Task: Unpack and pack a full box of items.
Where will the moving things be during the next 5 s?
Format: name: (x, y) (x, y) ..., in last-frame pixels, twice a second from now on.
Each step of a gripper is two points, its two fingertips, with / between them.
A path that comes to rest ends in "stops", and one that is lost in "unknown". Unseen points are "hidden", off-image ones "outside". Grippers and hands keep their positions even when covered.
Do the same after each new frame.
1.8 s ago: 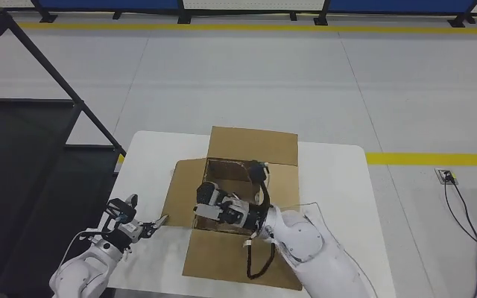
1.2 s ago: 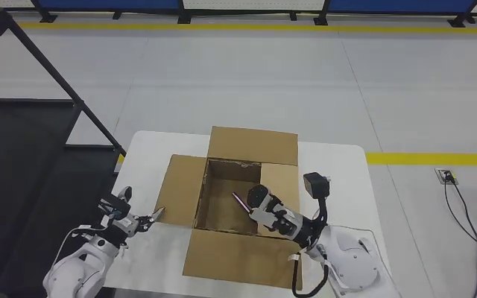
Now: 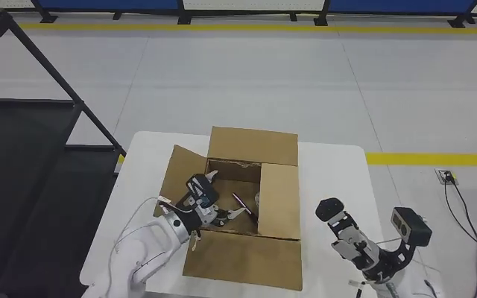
cardboard box: (249, 203) (249, 203) (249, 203) (250, 202) (251, 202) (253, 201) (253, 201) (260, 200) (261, 201) stops
metal rod with black band: (252, 214) (252, 214) (252, 214) (252, 214) (253, 214) (255, 213) (255, 213) (258, 212) (260, 213) (262, 215) (263, 217)
robot's left gripper: (215, 169)/(247, 211) (234, 184)/(262, 220) (254, 200)/(274, 220) (265, 199)/(281, 218) (283, 195)/(300, 225) (302, 196)/(324, 228) (311, 196)/(336, 227) (312, 197)/(339, 224) (310, 192)/(337, 218) (291, 171)/(315, 198) (235, 174)/(258, 206)
robot's right gripper: (338, 247)/(322, 200) (338, 246)/(325, 197) (351, 243)/(338, 198) (350, 241)/(338, 197) (370, 241)/(355, 196) (407, 250)/(388, 202) (423, 256)/(401, 207) (425, 255)/(403, 208) (415, 255)/(394, 208) (369, 233)/(360, 193) (328, 202)/(344, 184)

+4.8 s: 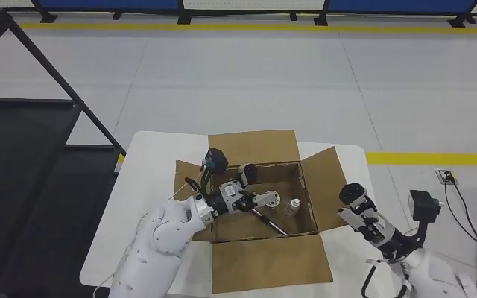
cardboard box: (260, 205) (260, 205) (260, 205) (250, 205) stops
small clear bottle: (292, 208) (292, 208) (292, 208) (283, 212) (283, 212) (283, 212) (283, 212) (283, 212) (287, 212) (288, 210) (295, 202)
metal rod with black band: (263, 217) (263, 217) (263, 217) (253, 218) stops
robot's left gripper: (254, 167)/(277, 197) (223, 179)/(245, 212) (206, 177)/(226, 207) (188, 174)/(208, 203) (166, 175)/(183, 211) (164, 176)/(181, 212) (148, 170)/(161, 205) stops
robot's right gripper: (341, 213)/(346, 186) (321, 201)/(342, 189) (305, 213)/(325, 203) (289, 223)/(311, 209) (270, 220)/(301, 183) (268, 222)/(299, 184) (258, 227)/(270, 180) (267, 229)/(276, 187) (281, 224)/(285, 198) (284, 217)/(286, 203) (279, 205)/(280, 198)

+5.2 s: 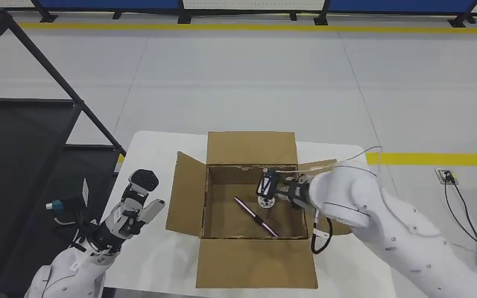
small clear bottle: (298, 197) (344, 184) (367, 206) (368, 211) hidden hidden hidden hidden hidden (368, 214) (368, 214)
robot's right gripper: (287, 195)/(289, 188) (346, 184)/(353, 177) (369, 204)/(376, 199) (368, 208)/(374, 205) (370, 210)/(378, 207) (367, 202)/(393, 192) (306, 192)/(345, 151) (250, 219)/(272, 179) (253, 215)/(279, 186) (254, 210)/(271, 192) (248, 202)/(258, 188)

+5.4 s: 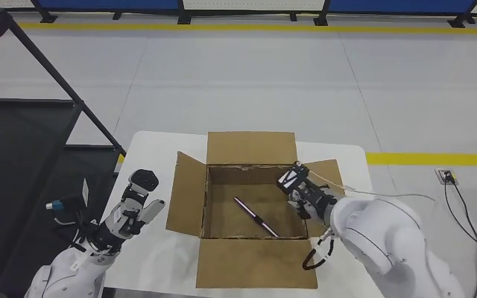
cardboard box: (254, 205) (254, 205) (254, 205) (254, 205) (254, 205) (254, 205) (254, 205) (254, 205) (250, 205) (245, 205) (242, 205)
round silver metal part: (297, 197) (341, 230) (358, 244) (358, 243) (359, 242) (361, 241) (362, 241) (362, 241) hidden hidden hidden
metal rod with black band: (256, 218) (256, 218) (256, 218) (256, 218) (256, 218) (256, 218) (256, 218) (256, 218) (253, 218) (249, 218) (247, 218)
robot's left gripper: (149, 170)/(161, 205) (149, 170)/(161, 205) (149, 170)/(161, 205) (149, 170)/(161, 205) (149, 170)/(161, 205) (149, 170)/(161, 205) (149, 170)/(161, 205) (149, 170)/(161, 205) (149, 170)/(161, 205) (149, 170)/(161, 205) (115, 174)/(126, 203)
robot's right gripper: (290, 201)/(305, 186) (335, 234)/(352, 224) (352, 245)/(371, 240) (352, 242)/(370, 239) (348, 242)/(375, 237) (351, 227)/(400, 222) (354, 198)/(400, 199) (320, 201)/(361, 197) (301, 199)/(337, 199) (300, 192)/(346, 186) (226, 212)/(266, 186)

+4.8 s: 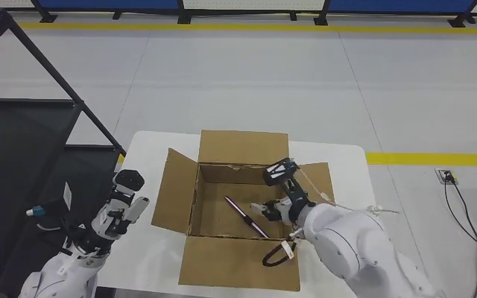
metal rod with black band: (247, 218) hidden (247, 218) (247, 217) (244, 213) (275, 206) (328, 198) (344, 215) (340, 216) (337, 216) (336, 216)
robot's left gripper: (133, 170)/(145, 202) (95, 179)/(103, 207) (98, 178)/(104, 206) (99, 178)/(105, 204) (101, 178)/(108, 205) (112, 175)/(119, 203) (130, 172)/(138, 203) (138, 171)/(147, 201) (137, 171)/(148, 200) (138, 171)/(150, 198) (139, 169)/(151, 196)
robot's right gripper: (249, 208)/(292, 186) (219, 223)/(254, 196) (240, 220)/(256, 209) (240, 223)/(252, 215) (242, 212)/(243, 212) (246, 202)/(247, 202) (324, 194)/(325, 194) (341, 211)/(343, 212) (335, 212)/(336, 212) (327, 210)/(345, 214) (332, 198)/(358, 205)

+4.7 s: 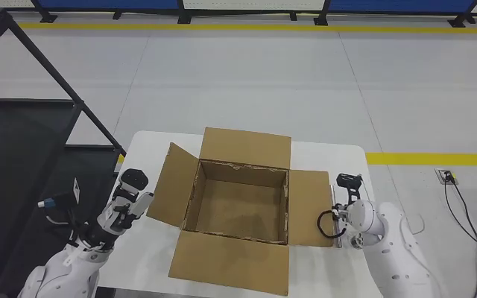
robot's left gripper: (138, 170)/(151, 197) (139, 168)/(152, 196) (130, 183)/(146, 228) (115, 207)/(134, 249) (130, 205)/(148, 248) (133, 205)/(152, 249) (139, 206)/(160, 248) (141, 201)/(162, 245) (153, 199)/(173, 246) (155, 199)/(176, 247) (160, 198)/(181, 246)
robot's right gripper: (327, 209)/(346, 213) (340, 187)/(370, 198) (301, 217)/(342, 194) (285, 259)/(316, 211) (286, 250)/(319, 208) (295, 217)/(339, 207) (285, 208)/(324, 201) (319, 200)/(364, 200) (320, 198)/(363, 201) (321, 191)/(354, 201) (328, 212)/(349, 216)

